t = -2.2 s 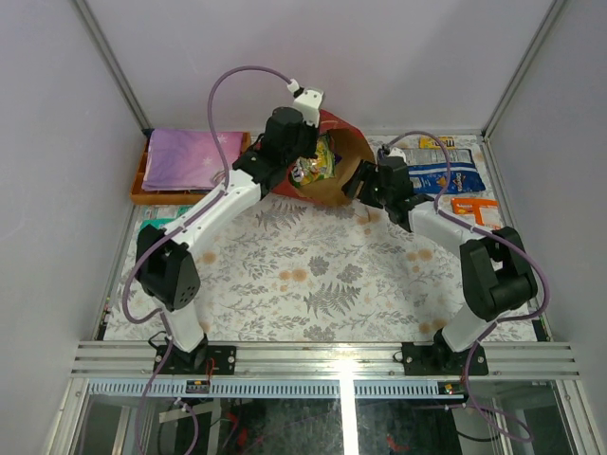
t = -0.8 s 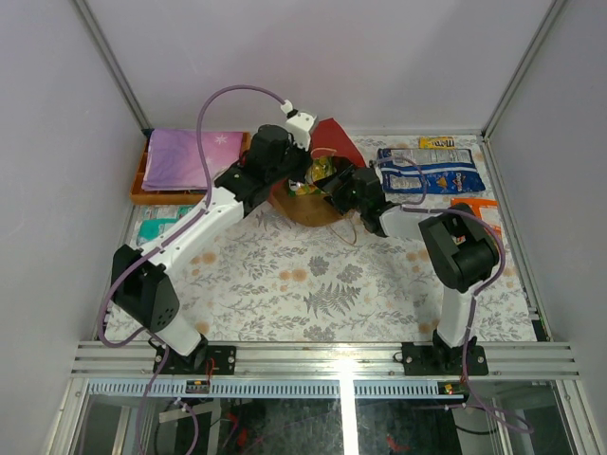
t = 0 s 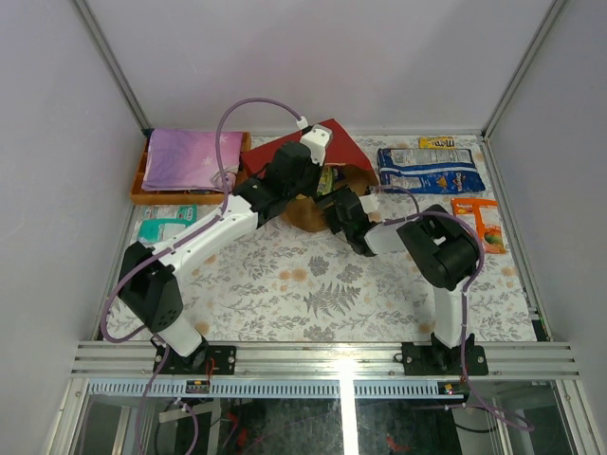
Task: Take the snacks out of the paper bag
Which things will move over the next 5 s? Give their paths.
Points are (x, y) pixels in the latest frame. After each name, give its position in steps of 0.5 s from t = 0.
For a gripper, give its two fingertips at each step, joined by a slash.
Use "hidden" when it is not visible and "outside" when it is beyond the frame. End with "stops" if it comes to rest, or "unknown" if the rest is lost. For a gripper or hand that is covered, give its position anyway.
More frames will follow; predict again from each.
green-yellow Fox's candy packet: (317, 182) (319, 186) (318, 184) (321, 198) (328, 229) (284, 249) (231, 264) (222, 245) (227, 225) stops
purple Fox's candy packet: hidden hidden hidden hidden (319, 171) (318, 172) (316, 173) (316, 175) (316, 175) (316, 179) (316, 183)
robot's left gripper: (318, 177)/(318, 177) (316, 185)/(316, 185) (314, 184)/(315, 184) (313, 178)/(313, 178) (309, 175)/(310, 175) (277, 170)/(310, 171) (221, 195)/(252, 188) (213, 202)/(244, 193) (216, 203)/(246, 194) (215, 217)/(243, 206) (244, 217)/(244, 217)
robot's right gripper: (316, 198)/(325, 213) (310, 180)/(316, 196) (313, 189)/(313, 189) (330, 208)/(330, 208) (333, 227)/(333, 227) (296, 268)/(296, 268) (240, 262)/(240, 262) (225, 235)/(225, 235) (246, 215)/(246, 215) (244, 224)/(261, 221) (301, 217)/(301, 217)

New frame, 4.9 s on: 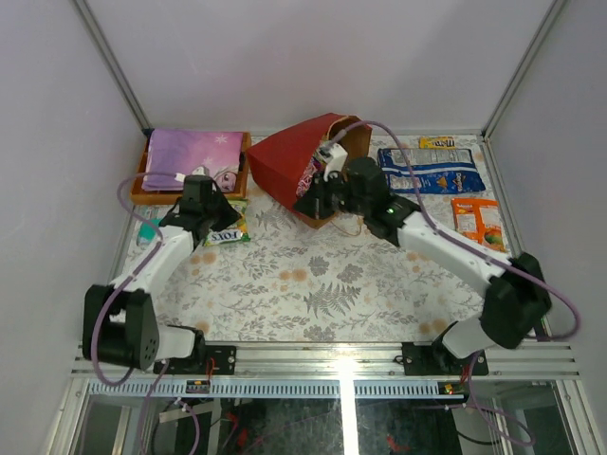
robot's left gripper: (240, 216)/(240, 216) (241, 219)/(241, 219) (243, 195)/(248, 192) (262, 157)/(294, 152) (251, 144)/(285, 142) (223, 162)/(254, 156) (224, 162)/(255, 157) (223, 164)/(254, 160) stops
robot's right gripper: (292, 207)/(292, 207) (310, 223)/(310, 223) (334, 216)/(336, 215) (327, 221)/(338, 224) (316, 210)/(328, 221) (330, 176)/(342, 189) (318, 177)/(330, 189) (323, 183)/(332, 195) (324, 194)/(332, 204) (321, 199)/(330, 210) (320, 202)/(321, 203)

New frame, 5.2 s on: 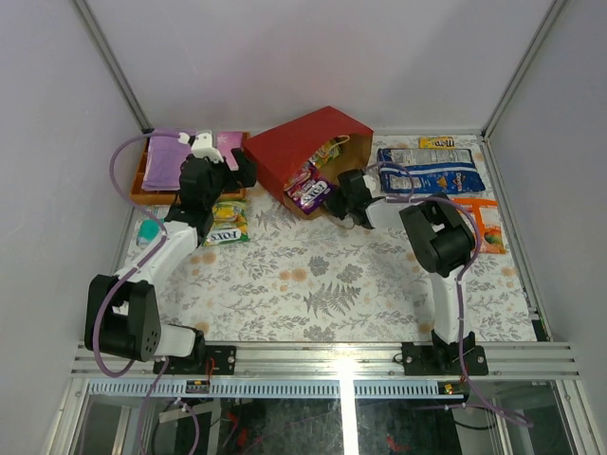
purple Fox's candy packet: (309, 189) (321, 205) (318, 224) (318, 233) (325, 236) (325, 237) (321, 259) (318, 276) stops
robot's left gripper: (226, 167)/(255, 163) (266, 173)/(287, 187) (278, 176)/(297, 196) (251, 166)/(278, 174) (243, 163)/(271, 166) (236, 155)/(266, 156) stops
robot's right gripper: (321, 204)/(321, 204) (333, 209)/(333, 209) (305, 255)/(305, 255) (312, 280)/(322, 276) (325, 230)/(349, 227) (319, 240)/(343, 232) (311, 274)/(334, 264) (321, 205)/(345, 207) (310, 184)/(317, 198) (311, 161)/(316, 176) (316, 168)/(324, 183)

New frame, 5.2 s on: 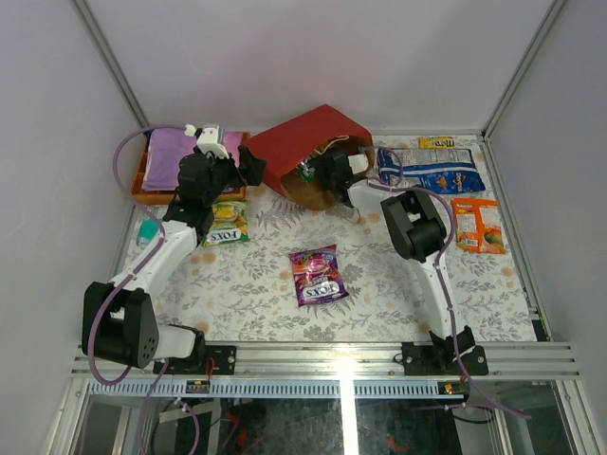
green-yellow Fox's candy packet: (317, 160) (317, 160) (317, 161) (318, 164) (317, 162) (317, 158) (319, 160) (322, 171) (342, 202) (368, 234) (371, 244)
robot's right gripper: (311, 161)/(319, 176) (311, 166)/(311, 166) (306, 158)/(317, 175) (299, 166)/(307, 188) (297, 161)/(301, 183) (309, 162)/(312, 177) (325, 171)/(325, 171) (338, 180)/(338, 180) (359, 194)/(359, 194) (394, 242)/(394, 242) (398, 272)/(398, 272)

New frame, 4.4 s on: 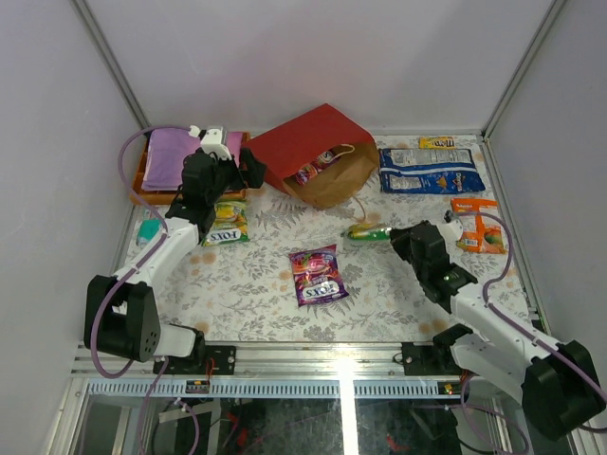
purple Fox's candy packet: (318, 276) (318, 276) (318, 276) (318, 276) (318, 276) (318, 276) (339, 273) (348, 272) stops
green-yellow Fox's candy packet: (368, 232) (371, 242) (346, 233) (289, 230) (234, 274) (250, 280) (284, 283) (239, 277) (241, 298) (254, 292) (241, 278)
robot's left gripper: (235, 164)/(264, 164) (235, 164)/(265, 164) (228, 164)/(258, 160) (183, 154)/(214, 137) (160, 159)/(190, 136) (150, 164)/(180, 140) (153, 167)/(184, 144) (151, 168)/(182, 144) stops
robot's right gripper: (393, 232)/(393, 232) (399, 274)/(399, 274) (383, 206)/(383, 206) (288, 203)/(288, 203) (238, 253)/(238, 253) (218, 265)/(218, 265) (269, 289)/(269, 289) (216, 261)/(216, 261) (259, 276)/(259, 276) (275, 271)/(275, 271) (259, 256)/(259, 256)

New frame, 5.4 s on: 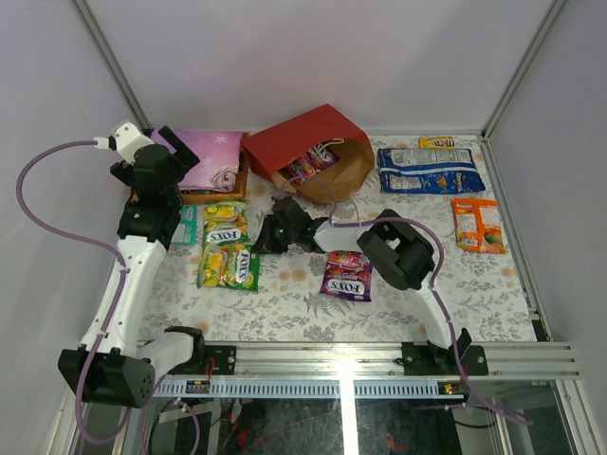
purple Fox's candy packet: (311, 160) (312, 162) (312, 162) (312, 162) (312, 162) (312, 162) (312, 162) (312, 163) (313, 162) (322, 179) (331, 197)
robot's left gripper: (149, 170)/(180, 146) (149, 169)/(180, 147) (152, 166)/(184, 144) (150, 165)/(181, 142) (150, 165)/(181, 142) (161, 165)/(192, 145) (167, 163)/(198, 145) (164, 164)/(197, 147) (181, 162)/(213, 147) (266, 161)/(301, 171) (316, 152)/(344, 174)
robot's right gripper: (253, 251)/(256, 252) (252, 277)/(267, 271) (210, 269)/(223, 255) (204, 281)/(214, 261) (209, 279)/(219, 257) (298, 188)/(314, 189) (311, 174)/(315, 187) (313, 168)/(321, 186) (312, 167)/(314, 170) (325, 179)/(325, 179) (344, 206)/(344, 206)

